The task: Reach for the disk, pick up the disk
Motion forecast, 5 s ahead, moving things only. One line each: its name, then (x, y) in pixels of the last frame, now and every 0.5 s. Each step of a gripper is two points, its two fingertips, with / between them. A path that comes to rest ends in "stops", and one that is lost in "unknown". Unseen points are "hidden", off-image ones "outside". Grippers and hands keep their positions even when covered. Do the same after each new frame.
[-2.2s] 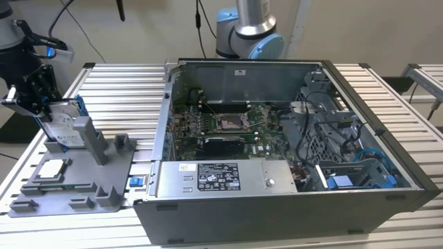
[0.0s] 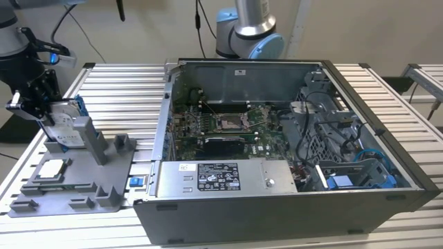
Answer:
gripper: (60, 105)/(43, 131) (61, 106)/(44, 131) (61, 106)/(44, 132) (61, 107)/(44, 132) (62, 107)/(45, 133) (56, 123)/(56, 123) stops

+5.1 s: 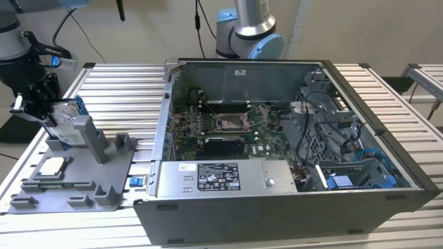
hard disk in blue caddy: (68, 124) (68, 124) (67, 123) (67, 123) (66, 122) (65, 120) (64, 118) (62, 115) (60, 111) (57, 107) (55, 102)
gripper: (56, 123)/(56, 123) (56, 123)/(56, 123) (56, 122)/(56, 122) (55, 121)/(55, 121) (54, 120)/(54, 120) (54, 119)/(54, 119) (52, 117)/(52, 117) (49, 113)/(49, 113) (47, 109)/(47, 109) (44, 104)/(44, 104) (40, 100)/(40, 100)

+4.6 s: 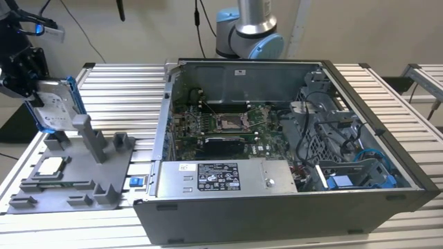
hard disk in blue caddy: (57, 106) (55, 101) (53, 98) (53, 97) (52, 96) (51, 94) (51, 92) (51, 89) (51, 86) (48, 78) (45, 69)
gripper: (43, 103)/(43, 103) (40, 99)/(40, 99) (38, 95)/(38, 95) (37, 95)/(37, 95) (37, 95)/(37, 95) (38, 94)/(38, 94) (35, 91)/(35, 91) (34, 87)/(34, 87) (35, 84)/(35, 84) (33, 79)/(33, 79) (28, 70)/(28, 70)

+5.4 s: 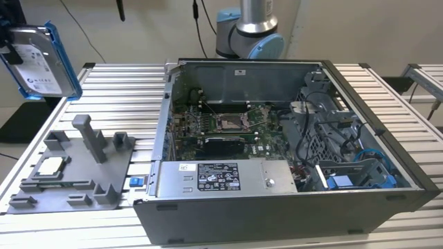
hard disk in blue caddy: (42, 62) (37, 51) (32, 41) (27, 32) (25, 27) (23, 21) (21, 16) (19, 13) stops
gripper: (22, 61)/(22, 61) (15, 50)/(15, 50) (7, 37)/(7, 37) (3, 31)/(3, 31) (0, 25)/(0, 25) (0, 23)/(0, 23) outside outside stops

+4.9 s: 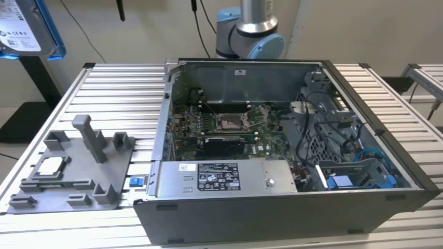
hard disk in blue caddy: (19, 12) (23, 12) (27, 12) (32, 12) (37, 12) (42, 12) (48, 12) (54, 12) (60, 12) (68, 12) (75, 12)
gripper: outside outside (1, 8)/(1, 8) (6, 8)/(6, 8) (11, 8)/(11, 8) (17, 8)/(17, 8) (23, 8)/(23, 8) (29, 8)/(29, 8) (37, 8)/(37, 8) (45, 8)/(45, 8) (53, 8)/(53, 8)

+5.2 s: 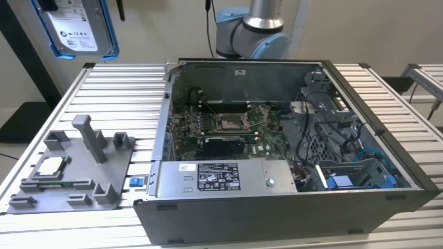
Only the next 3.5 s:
hard disk in blue caddy: (78, 12) (85, 12) (93, 12) (100, 12) (108, 12) (116, 12) (124, 12) (132, 12)
gripper: (56, 8)/(56, 8) (65, 9)/(65, 9) (73, 9)/(73, 9) (81, 9)/(81, 9) (90, 9)/(90, 9) (98, 9)/(98, 9) (107, 9)/(107, 9) (117, 9)/(117, 9)

